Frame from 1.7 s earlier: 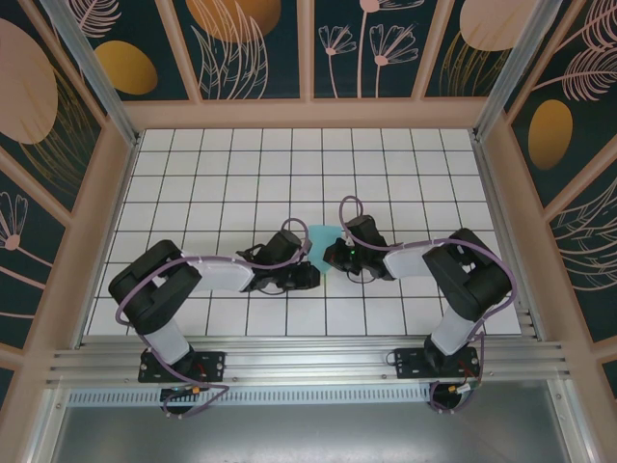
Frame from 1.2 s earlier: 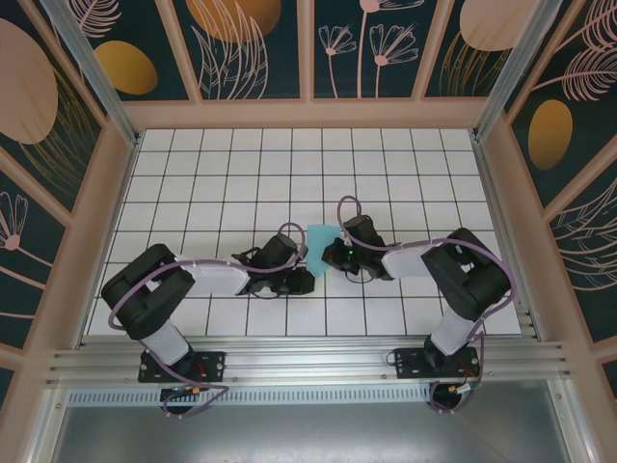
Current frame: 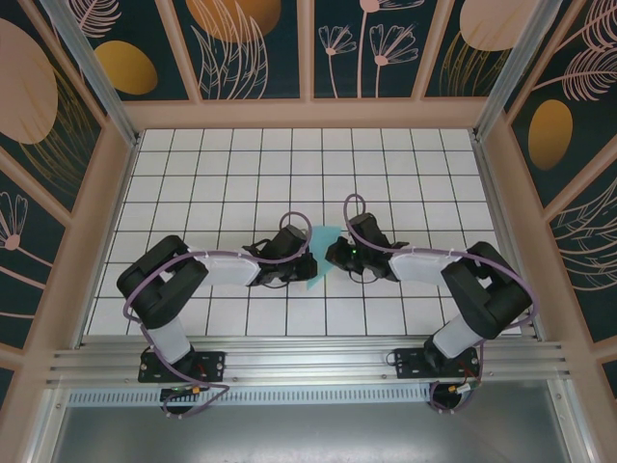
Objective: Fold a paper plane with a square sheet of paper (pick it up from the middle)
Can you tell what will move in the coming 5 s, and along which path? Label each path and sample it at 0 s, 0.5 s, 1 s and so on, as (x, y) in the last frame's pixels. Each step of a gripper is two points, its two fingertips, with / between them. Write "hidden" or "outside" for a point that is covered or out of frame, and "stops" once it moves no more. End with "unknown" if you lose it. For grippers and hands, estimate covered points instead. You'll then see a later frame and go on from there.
robot's left gripper: (312, 271)/(315, 270) (312, 270)/(314, 270) (312, 270)/(314, 270) (312, 270)/(313, 270) (312, 270)/(314, 270) (307, 265)/(313, 266) (310, 249)/(316, 250) (310, 251)/(314, 251) (308, 244)/(316, 244) (312, 257)/(316, 257) (307, 258)/(310, 258)
robot's right gripper: (328, 256)/(329, 257) (326, 262)/(327, 262) (329, 265)/(329, 265) (334, 259)/(335, 260) (344, 252)/(345, 253) (349, 242)/(355, 246) (351, 248)/(362, 255) (339, 258)/(352, 265) (334, 257)/(346, 264) (333, 256)/(345, 263) (329, 255)/(341, 262)

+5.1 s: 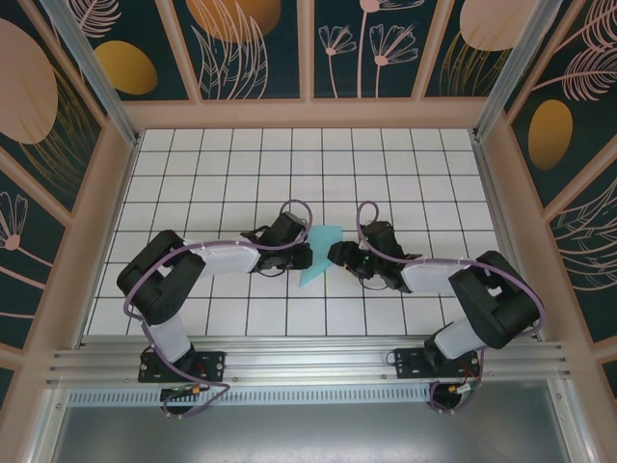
robot's left gripper: (306, 259)/(309, 259) (305, 261)/(308, 261) (304, 257)/(309, 258) (304, 256)/(309, 256) (303, 260)/(307, 260) (302, 259)/(306, 260) (302, 255)/(308, 255) (302, 255)/(307, 255) (298, 259)/(303, 259) (298, 259)/(303, 259) (293, 251)/(305, 252)
robot's right gripper: (329, 254)/(341, 262) (327, 252)/(338, 260) (328, 249)/(340, 257) (327, 250)/(338, 259) (327, 250)/(337, 260) (331, 250)/(341, 261) (328, 250)/(337, 262) (320, 250)/(330, 260) (319, 252)/(328, 258) (316, 253)/(323, 256) (318, 255)/(320, 256)

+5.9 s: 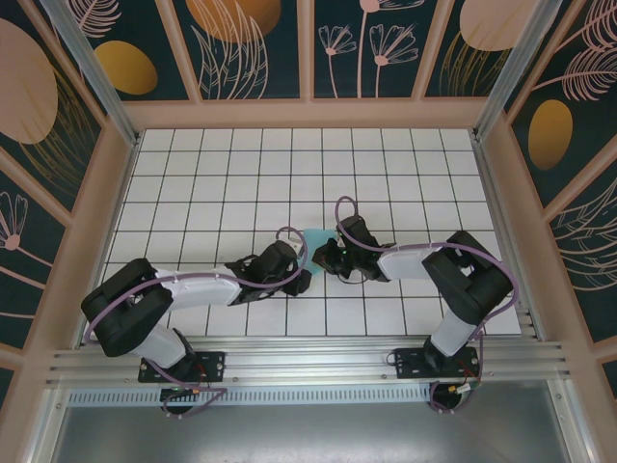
turquoise folded paper: (315, 254) (315, 253) (315, 252) (314, 251) (314, 251) (314, 253) (314, 254) (310, 252) (306, 257) (296, 261) (292, 261)
robot's left gripper: (294, 273)/(307, 278) (295, 273)/(308, 278) (296, 270)/(308, 275) (296, 270)/(308, 275) (294, 272)/(308, 277) (295, 271)/(305, 276) (297, 272)/(303, 274) (299, 272)/(300, 272) (293, 276)/(296, 277) (287, 283)/(289, 283) (284, 282)/(286, 282)
robot's right gripper: (313, 260)/(316, 262) (312, 258)/(315, 260) (312, 258)/(314, 260) (312, 258)/(315, 260) (310, 256)/(312, 258) (310, 256)/(313, 259) (311, 258)/(314, 260) (311, 253)/(318, 257) (310, 240)/(321, 245) (308, 251)/(316, 254) (300, 257)/(304, 259)

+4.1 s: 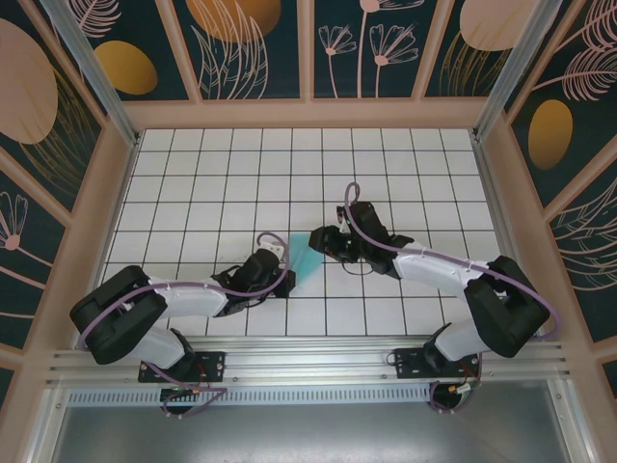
turquoise folded paper: (305, 258) (294, 261) (292, 261) (296, 261) (313, 262) stops
robot's right gripper: (310, 241)/(320, 246) (307, 254)/(314, 257) (300, 257)/(303, 258) (301, 255)/(303, 256) (323, 256)/(327, 258) (314, 253)/(317, 254) (300, 256)/(304, 257) (298, 256)/(301, 257) (298, 258)/(301, 259) (297, 258)/(300, 260) (302, 242)/(306, 244)

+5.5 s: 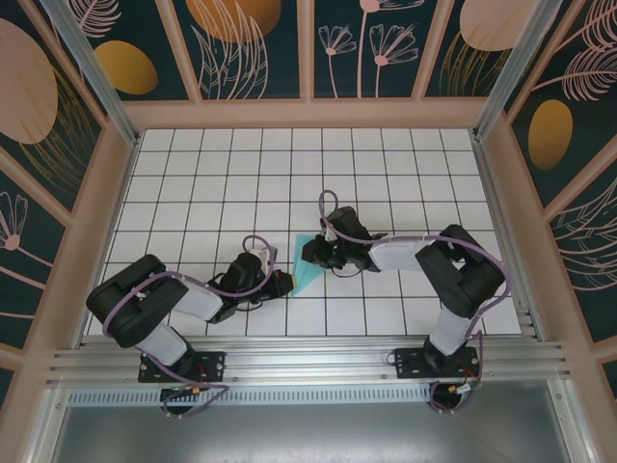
robot's left gripper: (294, 282)/(294, 282) (293, 282)/(294, 282) (291, 282)/(293, 282) (288, 277)/(291, 277) (298, 275)/(299, 275) (294, 284)/(295, 284) (289, 290)/(290, 290) (293, 270)/(295, 269) (296, 275)/(299, 275) (298, 270)/(301, 269) (298, 276)/(300, 276)

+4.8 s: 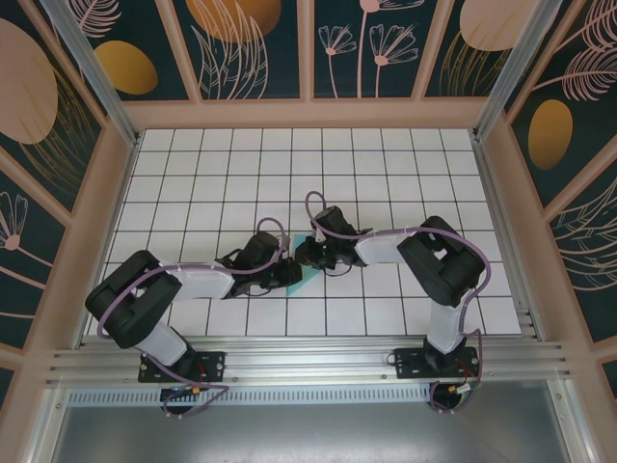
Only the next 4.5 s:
robot's left gripper: (300, 275)/(302, 275) (295, 281)/(298, 280) (291, 284)/(294, 284) (298, 278)/(300, 278) (292, 291)/(295, 290) (289, 294)/(291, 294) (279, 293)/(283, 292) (294, 272)/(297, 271) (290, 282)/(292, 281) (291, 281)/(292, 281)

